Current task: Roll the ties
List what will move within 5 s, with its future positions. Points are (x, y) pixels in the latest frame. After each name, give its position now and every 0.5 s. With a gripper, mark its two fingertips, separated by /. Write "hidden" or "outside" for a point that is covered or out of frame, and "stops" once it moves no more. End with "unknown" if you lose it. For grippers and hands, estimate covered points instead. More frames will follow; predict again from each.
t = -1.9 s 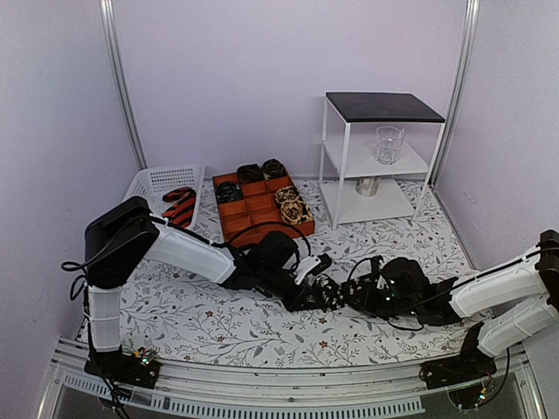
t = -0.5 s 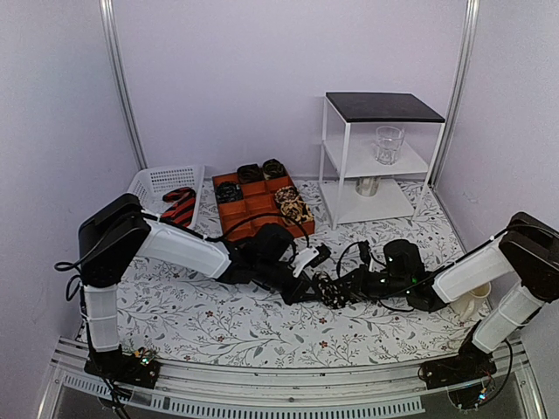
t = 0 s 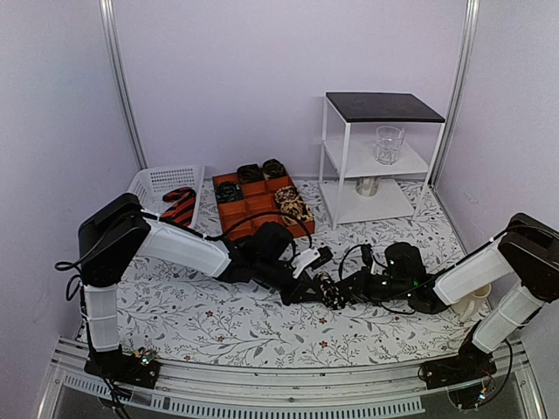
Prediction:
black floral tie: (338, 291) (341, 292) (347, 291) (349, 290) (349, 290) (337, 295) (327, 299) (323, 301) (323, 302) (324, 305) (325, 310)
robot's left gripper: (320, 296)/(321, 297) (327, 296)/(328, 297) (334, 292)/(334, 293) (337, 291)/(337, 292) (337, 291)/(339, 296) (323, 290)/(327, 304) (296, 283)/(306, 310) (303, 286)/(311, 313) (309, 293)/(315, 315) (312, 305)/(314, 316) (310, 300)/(314, 323)
robot's right gripper: (336, 286)/(336, 286) (339, 288)/(339, 288) (348, 278)/(355, 283) (344, 268)/(356, 274) (342, 275)/(349, 278) (346, 288)/(352, 291) (323, 294)/(329, 298) (320, 294)/(327, 299) (320, 294)/(327, 299) (320, 294)/(327, 299) (320, 301)/(327, 305)

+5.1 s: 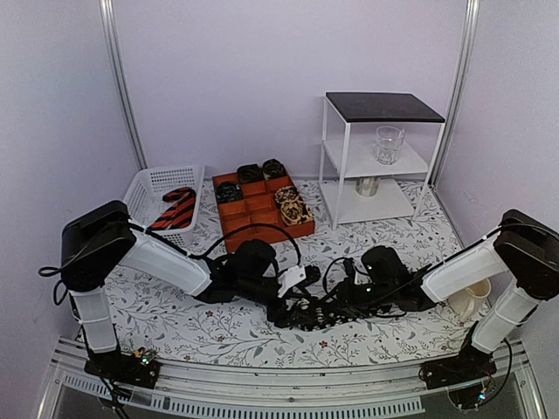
robot's left gripper: (309, 298)/(313, 321) (307, 303)/(312, 328) (308, 317)/(311, 332) (309, 320)/(309, 334) (306, 313)/(307, 331) (301, 305)/(305, 330) (294, 306)/(298, 329) (273, 311)/(280, 329) (271, 317)/(273, 320) (284, 342)/(284, 342) (293, 335)/(293, 335)
robot's right gripper: (321, 303)/(327, 307) (320, 305)/(326, 309) (331, 308)/(333, 309) (333, 309)/(333, 309) (334, 303)/(334, 303) (332, 296)/(337, 299) (313, 294)/(323, 299) (310, 302)/(318, 305) (312, 314)/(319, 317) (313, 315)/(319, 318) (318, 315)/(322, 317)

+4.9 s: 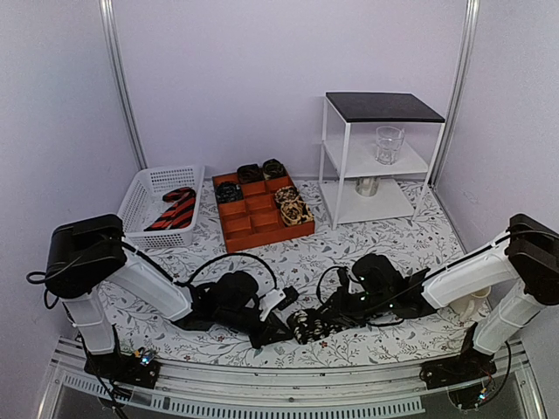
black floral tie: (323, 321) (331, 321) (333, 323) (332, 324) (333, 324) (336, 324) (340, 323) (343, 323) stops
robot's left gripper: (292, 337)/(292, 337) (295, 330)/(295, 330) (294, 330)/(294, 331) (288, 332)/(288, 332) (294, 330)/(294, 331) (301, 325)/(301, 326) (313, 317)/(313, 317) (317, 317)/(318, 317) (330, 318)/(330, 318) (341, 317)/(344, 327) (324, 301)/(329, 332)
robot's right gripper: (316, 315)/(321, 317) (325, 310)/(331, 313) (321, 316)/(327, 318) (317, 321)/(323, 323) (318, 320)/(324, 322) (324, 321)/(329, 323) (333, 324)/(338, 325) (342, 321)/(348, 323) (352, 302)/(364, 309) (350, 312)/(363, 318) (345, 318)/(354, 322)

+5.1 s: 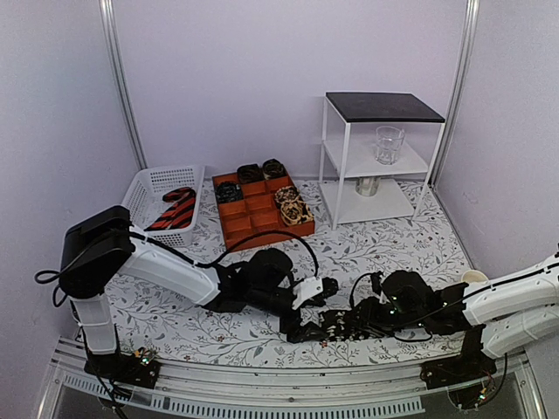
black floral tie: (347, 325) (347, 325) (342, 324) (337, 319) (332, 314) (332, 312) (333, 312) (338, 310) (343, 309) (345, 309) (340, 311)
robot's left gripper: (323, 305)/(327, 336) (324, 317)/(325, 342) (321, 321)/(322, 332) (300, 303)/(305, 325) (285, 306)/(289, 317) (300, 314)/(300, 314) (307, 314)/(308, 314) (317, 306)/(317, 306) (323, 302)/(323, 302) (324, 304)/(324, 304) (315, 307)/(316, 308)
robot's right gripper: (344, 319)/(353, 323) (343, 319)/(352, 323) (341, 317)/(350, 321) (326, 305)/(334, 308) (326, 304)/(334, 307) (331, 306)/(339, 309) (335, 305)/(342, 308) (344, 305)/(347, 306) (350, 305)/(354, 306) (354, 303)/(357, 304) (345, 305)/(348, 305)

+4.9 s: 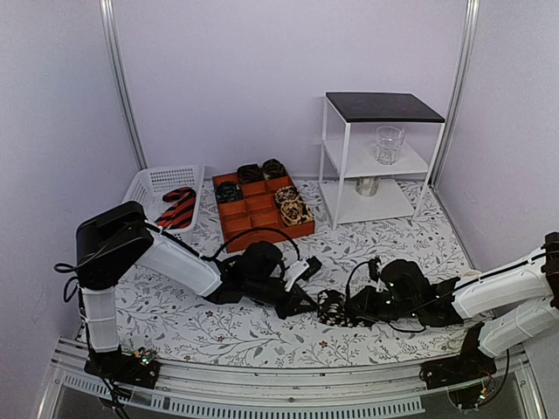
robot's left gripper: (316, 308)/(316, 308) (305, 306)/(306, 307) (297, 309)/(298, 310) (295, 309)/(296, 310) (302, 312)/(302, 312) (306, 315)/(306, 316) (309, 316)/(309, 316) (313, 318)/(313, 318) (318, 313)/(318, 313) (322, 308)/(322, 308) (328, 304)/(328, 304)
robot's right gripper: (345, 305)/(348, 306) (343, 310)/(346, 311) (340, 296)/(346, 299) (329, 300)/(338, 303) (330, 305)/(339, 307) (333, 299)/(342, 302) (334, 309)/(339, 311) (342, 313)/(347, 315) (342, 309)/(347, 311) (343, 305)/(348, 307) (349, 302)/(356, 304)

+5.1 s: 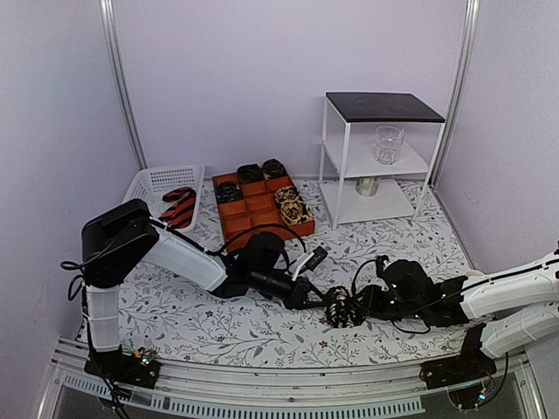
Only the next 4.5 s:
robot's left gripper: (328, 304)/(328, 304) (332, 300)/(332, 300) (330, 302)/(330, 302) (330, 297)/(330, 297) (337, 304)/(337, 304) (345, 301)/(345, 301) (348, 298)/(351, 301) (324, 299)/(334, 303) (330, 305)/(332, 305) (317, 311)/(320, 312)
robot's right gripper: (351, 300)/(360, 302) (356, 295)/(361, 297) (345, 302)/(350, 303) (342, 303)/(347, 305) (353, 302)/(360, 305) (362, 291)/(374, 298) (359, 304)/(370, 309) (357, 305)/(366, 310) (356, 305)/(365, 311) (350, 308)/(358, 314)

